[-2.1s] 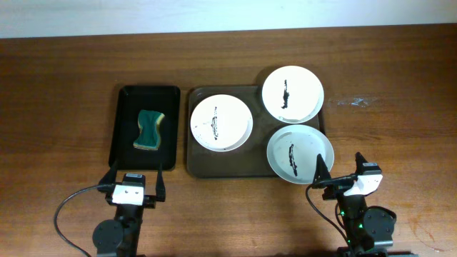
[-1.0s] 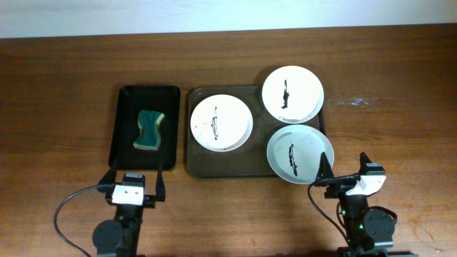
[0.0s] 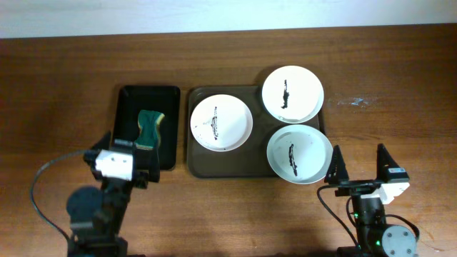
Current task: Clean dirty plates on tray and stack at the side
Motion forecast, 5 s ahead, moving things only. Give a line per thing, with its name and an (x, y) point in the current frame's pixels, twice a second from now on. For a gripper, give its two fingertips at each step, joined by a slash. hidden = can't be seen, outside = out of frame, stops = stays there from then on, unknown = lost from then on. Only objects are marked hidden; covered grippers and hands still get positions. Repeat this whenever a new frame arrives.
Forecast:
green and yellow sponge: (149, 130) (149, 130) (149, 130) (149, 130) (150, 126) (164, 102) (213, 127) (218, 119) (211, 108) (186, 77) (181, 74)
pinkish white plate: (221, 123) (221, 123) (221, 123) (221, 123) (220, 123) (219, 122) (220, 124) (220, 118) (223, 110) (240, 121) (285, 123)
robot's left gripper: (110, 134)/(154, 141) (131, 94)/(168, 102) (122, 100)/(156, 97) (128, 102)/(149, 99) (144, 133)/(157, 133) (170, 95)/(170, 95) (222, 132)/(222, 132) (218, 109)/(218, 109) (214, 98)/(214, 98) (189, 64)/(189, 64) (178, 60)/(178, 60)
robot's right gripper: (337, 146)/(378, 144) (311, 117)/(347, 111) (256, 100)/(270, 100) (247, 119)/(249, 119) (248, 119)/(249, 119) (247, 120)/(247, 120) (248, 121)/(248, 121) (247, 119)/(247, 119) (249, 121)/(249, 121) (271, 123)/(271, 123) (257, 107)/(257, 107)

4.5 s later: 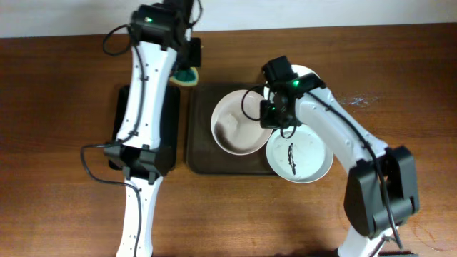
green and yellow sponge: (184, 75) (181, 74) (177, 73) (179, 75) (189, 83) (199, 90) (213, 107) (222, 121) (221, 128) (237, 128) (231, 127)
pinkish white plate: (241, 122) (289, 123) (336, 124) (364, 125) stops
pale blue plate: (299, 153) (299, 153) (299, 153) (288, 149) (258, 140) (229, 131) (229, 125) (228, 121) (231, 124) (237, 122) (234, 121)
robot's left gripper: (186, 64)/(186, 64) (178, 59)/(178, 59) (177, 62)/(177, 62) (176, 61)/(176, 61) (176, 62)/(176, 62) (200, 80)/(200, 80) (225, 130)/(225, 130) (228, 116)/(228, 116) (218, 128)/(218, 128) (246, 125)/(246, 125) (221, 110)/(221, 110)
robot's right gripper: (272, 122)/(272, 122) (257, 106)/(257, 106) (394, 113)/(394, 113) (356, 138)/(366, 145) (325, 165)/(325, 165) (258, 136)/(258, 136) (256, 134)/(256, 134) (256, 118)/(259, 118) (258, 119)/(258, 119) (264, 118)/(264, 118) (260, 120)/(260, 120)

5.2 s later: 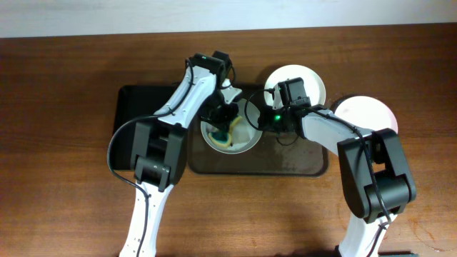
green and yellow sponge: (224, 133) (220, 117) (223, 111) (211, 96) (201, 86) (201, 86) (201, 86) (201, 87) (201, 87) (204, 87) (255, 113)
pale blue plate: (231, 126) (232, 118) (233, 118) (243, 130) (256, 123) (282, 116) (317, 119) (352, 122) (366, 124) stops
cream white plate: (294, 94) (294, 94) (294, 94) (294, 94) (294, 94) (294, 94) (294, 94) (294, 94) (279, 114) (266, 121) (263, 115)
robot's left gripper: (227, 131)/(227, 131) (221, 106)/(221, 106) (247, 108)/(247, 108) (199, 72)/(199, 72) (203, 75)/(203, 75) (203, 76)/(203, 76) (203, 78)/(203, 78) (203, 77)/(203, 77) (203, 77)/(203, 77) (207, 78)/(207, 78) (262, 102)/(262, 102)
robot's right gripper: (259, 121)/(260, 121) (261, 119)/(261, 119) (261, 120)/(261, 120) (269, 135)/(269, 135) (287, 122)/(287, 122) (287, 128)/(287, 128) (413, 139)/(413, 139) (337, 98)/(348, 103) (299, 134)/(299, 134) (292, 116)/(293, 116) (290, 121)/(291, 121)

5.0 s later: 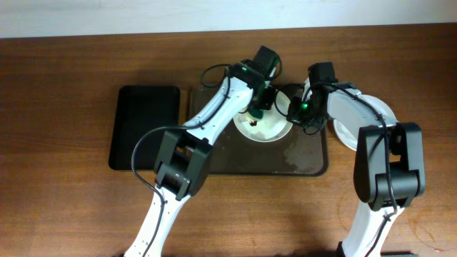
green and yellow sponge: (255, 113) (247, 124) (249, 128) (251, 132) (251, 133) (245, 126) (232, 121) (246, 117) (205, 96) (206, 96) (162, 85)
cream white plate: (263, 115) (251, 128) (252, 128) (253, 128) (253, 127) (252, 125) (249, 128) (252, 120) (294, 123) (290, 100) (343, 112)
robot's left gripper: (262, 102)/(262, 102) (248, 122)/(248, 122) (241, 133)/(241, 133) (252, 131)/(252, 131) (250, 111)/(250, 111) (260, 126)/(260, 126) (234, 117)/(234, 117) (244, 106)/(244, 106) (207, 87)/(207, 87) (209, 87)/(209, 87) (167, 69)/(167, 69)
robot's right gripper: (290, 121)/(291, 121) (280, 131)/(280, 131) (278, 133)/(278, 134) (281, 133)/(281, 133) (281, 131)/(281, 131) (280, 132)/(281, 132) (279, 132)/(279, 132) (279, 131)/(279, 131) (326, 125)/(326, 125) (312, 104)/(312, 104) (386, 120)/(386, 121)

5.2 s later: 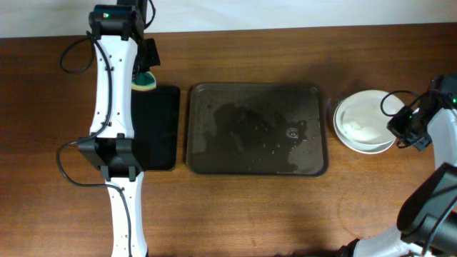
green and yellow sponge: (144, 80) (155, 127) stops
robot's left gripper: (143, 70)/(143, 70) (153, 126)/(155, 126) (101, 62)/(146, 55) (103, 63)/(147, 56) (104, 63)/(147, 57) (104, 63)/(147, 57) (101, 52)/(145, 45) (92, 133)/(137, 131) (109, 164)/(150, 163) stops
robot's right gripper: (396, 132)/(398, 133) (349, 110)/(373, 122) (333, 92)/(370, 97) (335, 97)/(380, 90) (316, 155)/(355, 144) (310, 160)/(346, 150) stops

